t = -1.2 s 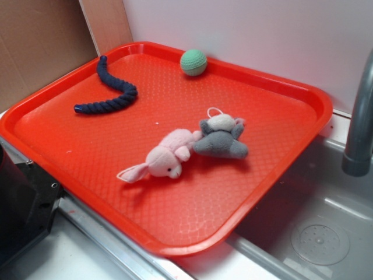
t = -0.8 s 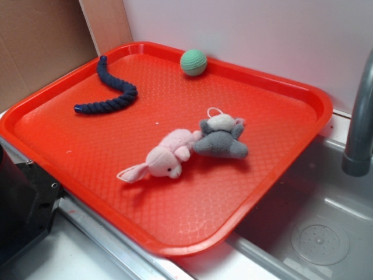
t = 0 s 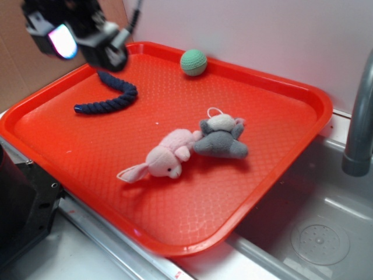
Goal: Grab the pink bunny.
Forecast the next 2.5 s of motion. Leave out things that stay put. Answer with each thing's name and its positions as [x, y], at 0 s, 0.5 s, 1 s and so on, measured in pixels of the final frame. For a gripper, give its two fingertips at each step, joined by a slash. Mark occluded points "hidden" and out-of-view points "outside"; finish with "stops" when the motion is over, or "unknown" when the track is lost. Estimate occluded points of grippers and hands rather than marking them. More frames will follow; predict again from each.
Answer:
pink plush bunny: [164, 156] [164, 156] [166, 160] [134, 108] [102, 56] [77, 14]
robot's right gripper: [75, 59]/[115, 66] [141, 122]/[183, 136] [161, 160]/[201, 179] [156, 159]/[186, 174] [117, 75]/[146, 87] [79, 15]/[108, 22]

